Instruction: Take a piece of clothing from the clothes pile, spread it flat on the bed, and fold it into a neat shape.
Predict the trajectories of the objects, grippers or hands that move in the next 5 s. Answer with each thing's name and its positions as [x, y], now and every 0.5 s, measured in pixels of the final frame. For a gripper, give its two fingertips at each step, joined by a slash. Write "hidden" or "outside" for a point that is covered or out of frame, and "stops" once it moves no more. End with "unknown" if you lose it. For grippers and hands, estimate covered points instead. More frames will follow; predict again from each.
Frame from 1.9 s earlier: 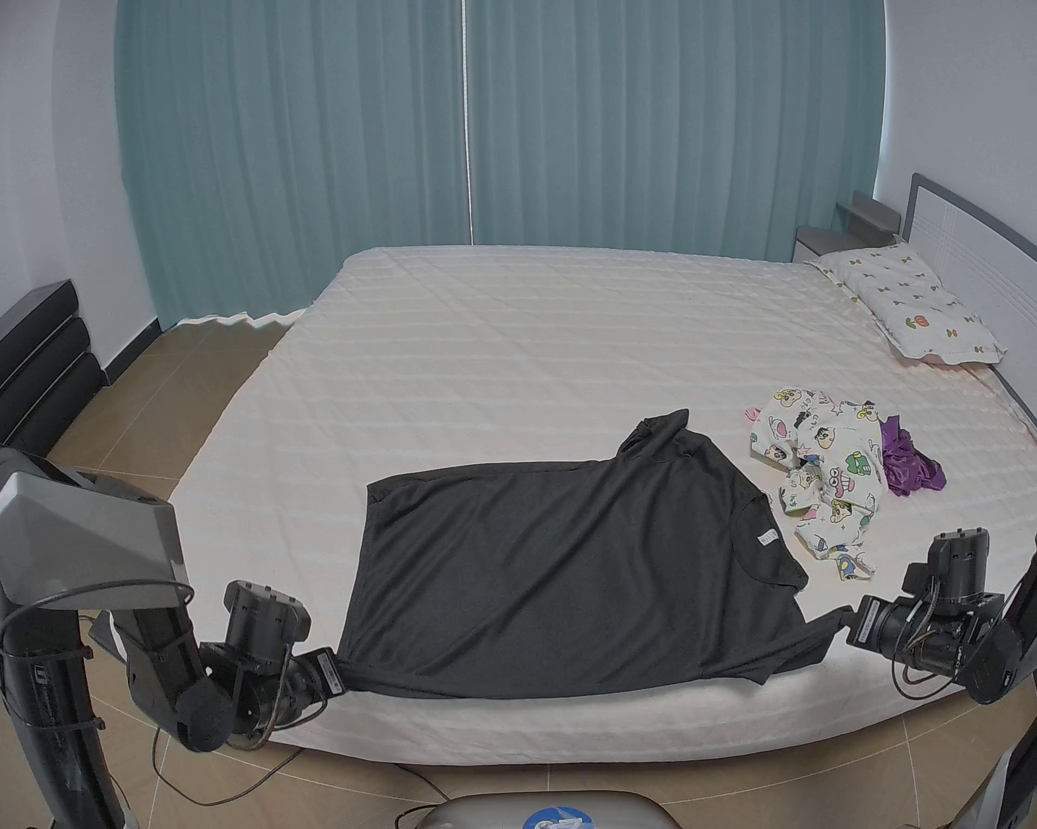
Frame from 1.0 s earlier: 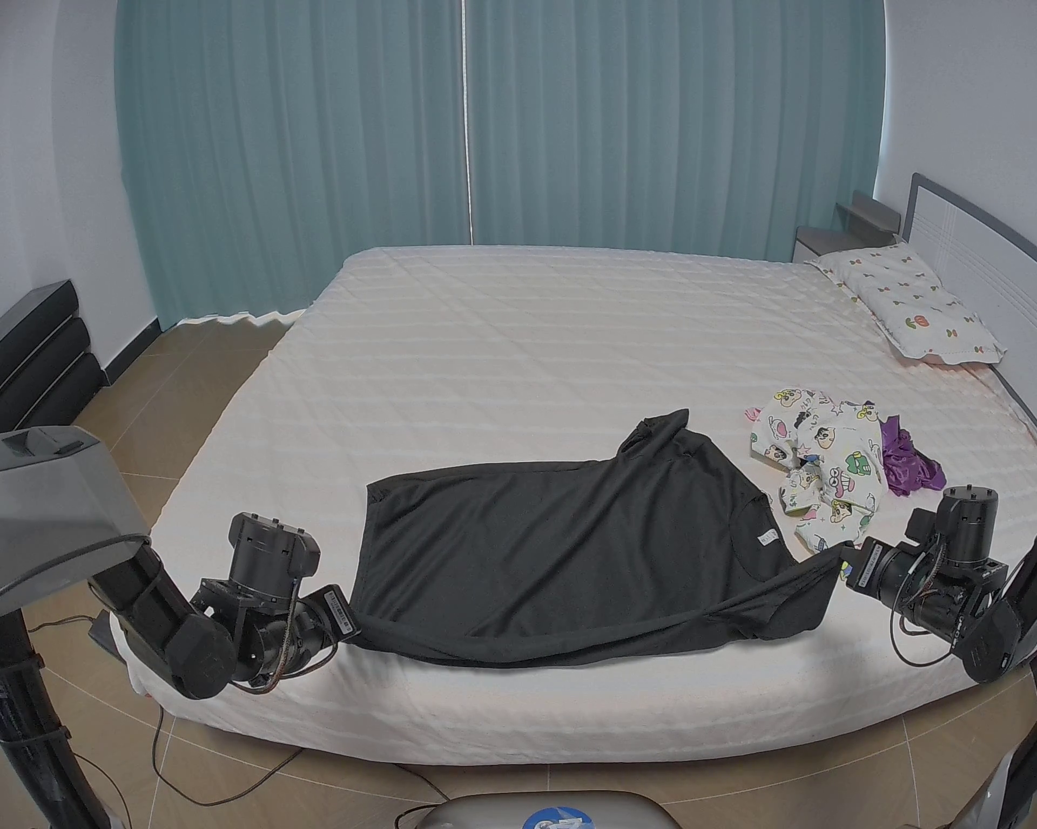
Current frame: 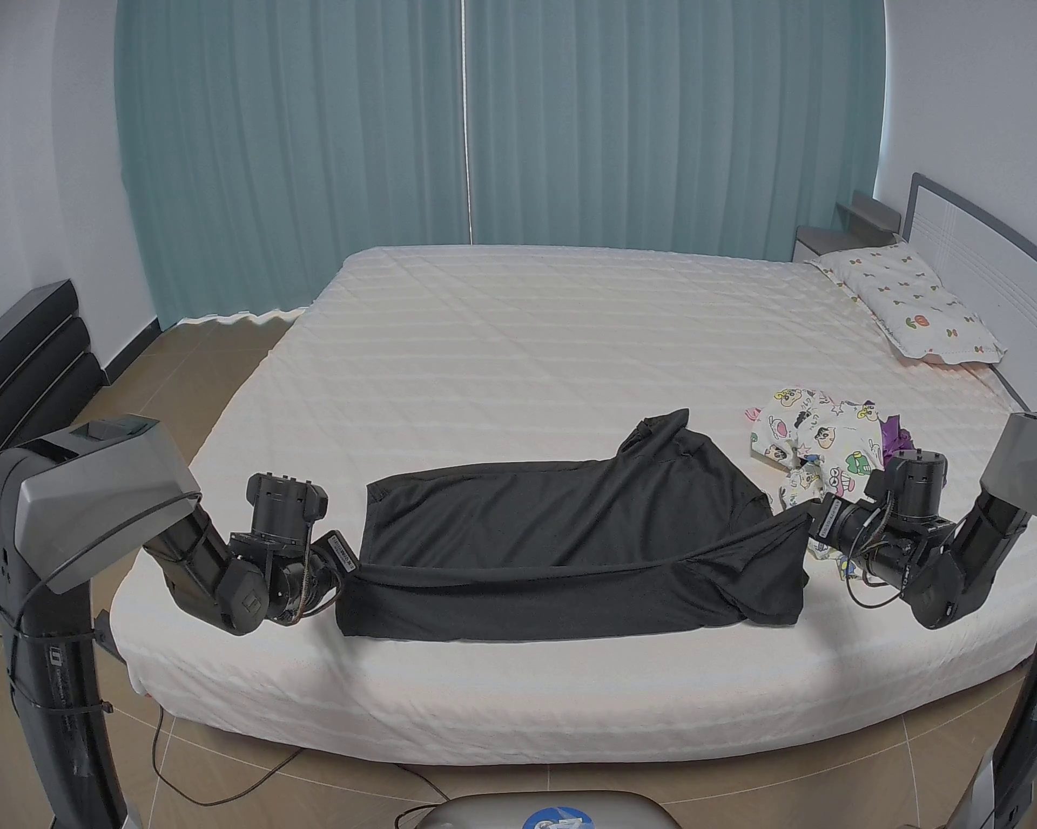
black T-shirt: [577, 546] [575, 542] [574, 542] [574, 551] [575, 566] stops
robot's left gripper: [335, 563]/[338, 561] [350, 557]/[353, 555] [323, 586]/[374, 546] [325, 610]/[367, 553] [316, 611]/[356, 555] stops
robot's right gripper: [812, 504]/[815, 506] [786, 509]/[792, 512] [761, 509]/[801, 547] [737, 514]/[772, 562] [725, 535]/[763, 582] [713, 553]/[755, 597] [752, 568]/[755, 570] [763, 561]/[765, 563] [767, 555]/[781, 567] [752, 547]/[809, 596] [727, 552]/[774, 600]

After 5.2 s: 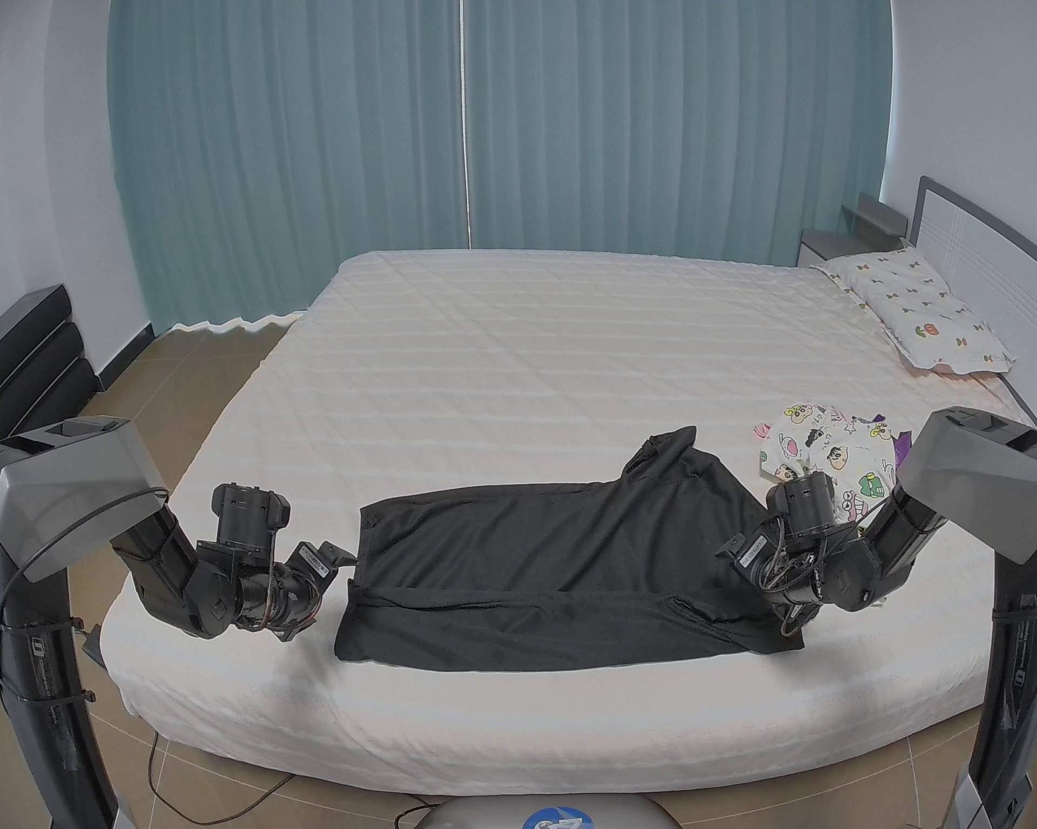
robot's left gripper: [315, 617]/[355, 561] [315, 617]/[355, 561] [315, 617]/[355, 561] [315, 617]/[355, 561] [315, 617]/[355, 561] [314, 609]/[356, 555] [337, 591]/[389, 551] [351, 593]/[399, 564] [348, 593]/[351, 591] stops
robot's right gripper: [724, 553]/[768, 601] [725, 579]/[760, 613] [754, 584]/[757, 587] [771, 586]/[774, 589] [745, 601]/[805, 642] [747, 565]/[799, 609] [738, 534]/[789, 572] [746, 558]/[793, 594] [737, 551]/[787, 581] [733, 549]/[775, 578] [731, 550]/[773, 575]

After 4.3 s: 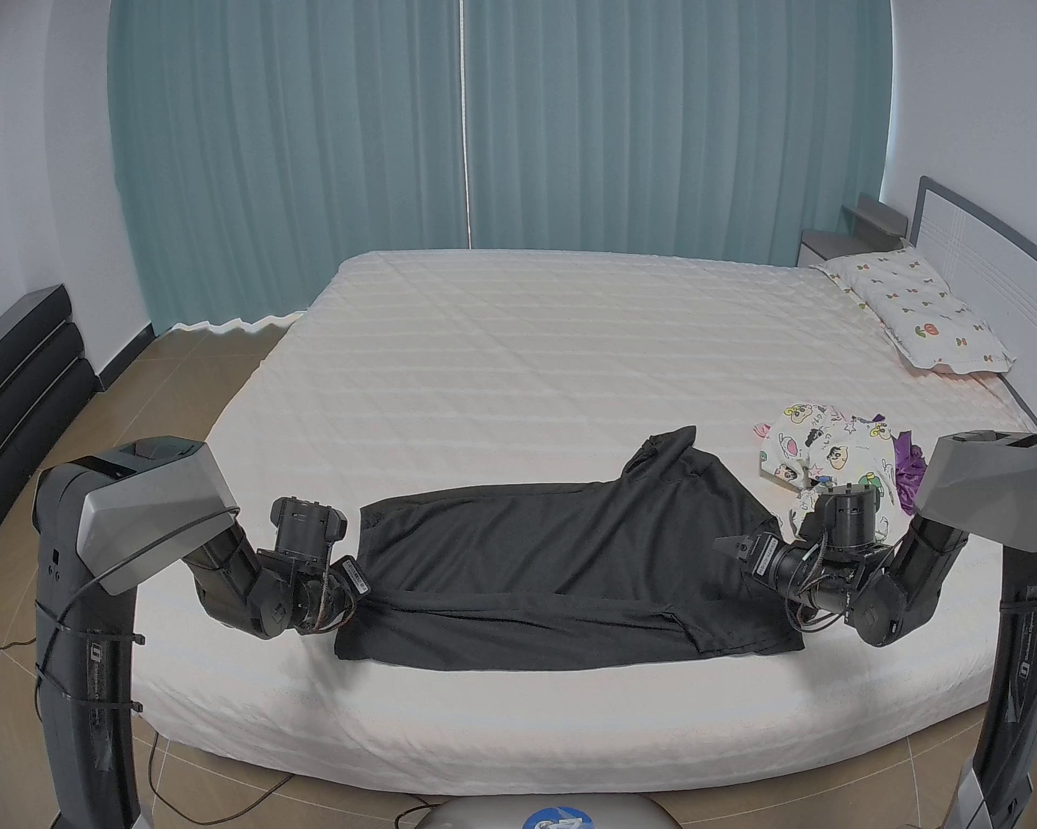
robot's left gripper: [344, 591]/[347, 589] [344, 588]/[347, 586] [344, 587]/[347, 585] [344, 587]/[347, 585] [344, 588]/[347, 585] [345, 588]/[348, 586] [349, 590]/[352, 588] [343, 593]/[360, 581] [320, 606]/[373, 568] stops
robot's right gripper: [722, 541]/[768, 569] [737, 551]/[777, 580] [736, 568]/[779, 589] [755, 587]/[769, 594] [777, 581]/[779, 583] [786, 550]/[788, 551] [783, 539]/[785, 541] [775, 545]/[777, 546] [760, 527]/[795, 561] [768, 515]/[799, 555] [768, 516]/[798, 555]

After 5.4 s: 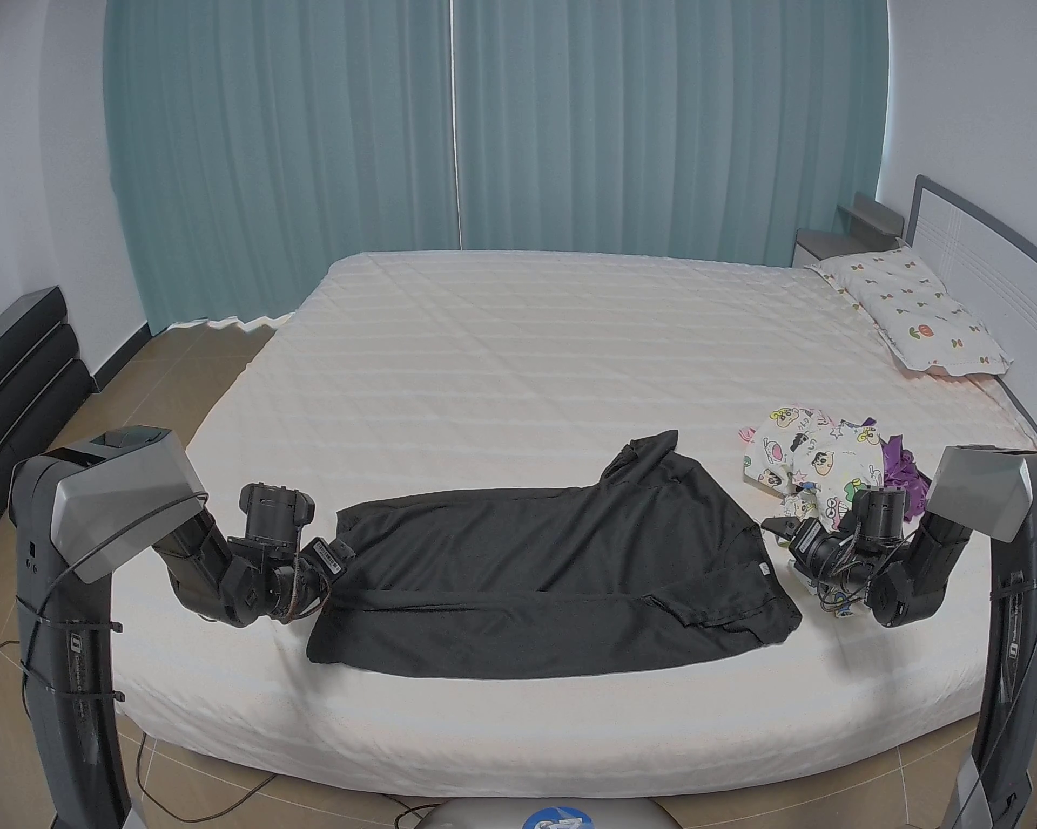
black T-shirt: [557, 578] [557, 581] [559, 594] stops
robot's left gripper: [302, 598]/[351, 554] [294, 580]/[339, 533] [293, 556]/[337, 508] [314, 542]/[360, 504] [323, 544]/[368, 507] [331, 547]/[376, 511] [341, 522]/[343, 519] [333, 514]/[335, 512] [332, 516]/[334, 513] [332, 516]/[334, 514] [330, 506]/[332, 504]
robot's right gripper: [767, 520]/[798, 560] [765, 522]/[796, 562] [763, 523]/[794, 562] [757, 528]/[790, 567] [754, 531]/[787, 569] [751, 533]/[784, 571] [748, 524]/[781, 562] [706, 475]/[750, 503] [683, 458]/[734, 473] [692, 478]/[708, 483] [705, 475]/[707, 476]

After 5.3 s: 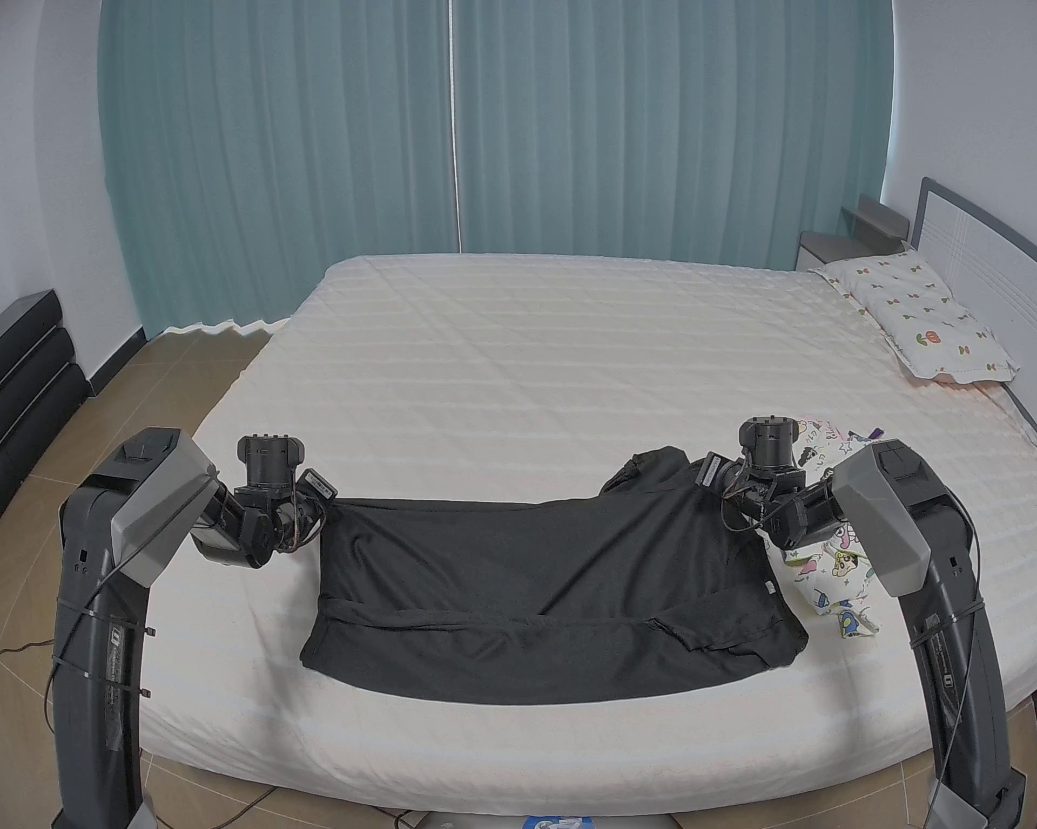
robot's left gripper: [319, 503]/[320, 500] [314, 504]/[315, 502] [308, 495]/[310, 492] [300, 485]/[302, 483] [302, 501]/[304, 499] [296, 498]/[298, 496] [296, 485]/[298, 482] [295, 506]/[297, 504] [296, 561]/[298, 559] [297, 594]/[300, 592] [276, 608]/[324, 585]
robot's right gripper: [717, 467]/[720, 468] [730, 460]/[732, 461] [726, 456]/[728, 457] [725, 449]/[727, 450] [741, 466]/[743, 468] [748, 473]/[750, 475] [737, 447]/[739, 449] [740, 479]/[742, 480] [749, 529]/[751, 530] [754, 560]/[757, 560] [735, 555]/[786, 560]

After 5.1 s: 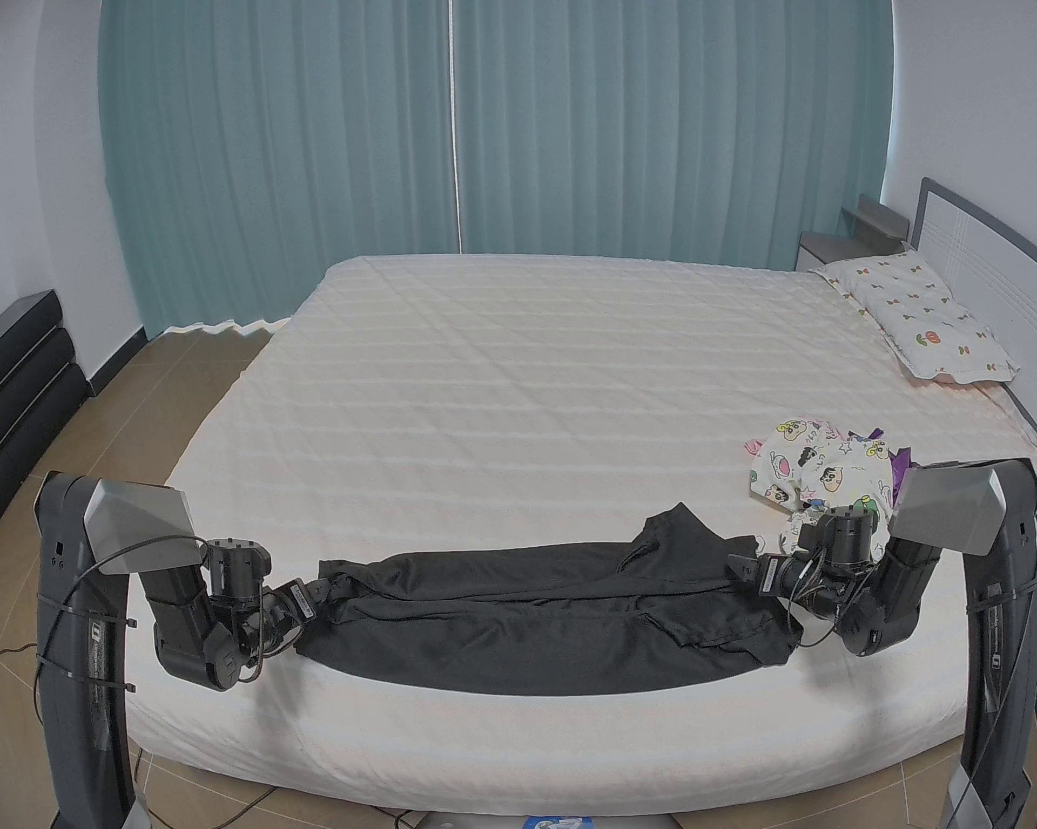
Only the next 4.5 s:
robot's left gripper: [273, 609]/[324, 582] [258, 594]/[288, 541] [271, 585]/[297, 526] [272, 589]/[299, 531] stops
robot's right gripper: [738, 546]/[790, 552] [724, 516]/[772, 539] [683, 509]/[732, 531] [681, 518]/[731, 536] [701, 537]/[715, 541] [720, 540]/[725, 542] [693, 530]/[743, 549] [722, 544]/[724, 545] [737, 552]/[739, 553] [740, 542]/[746, 544]

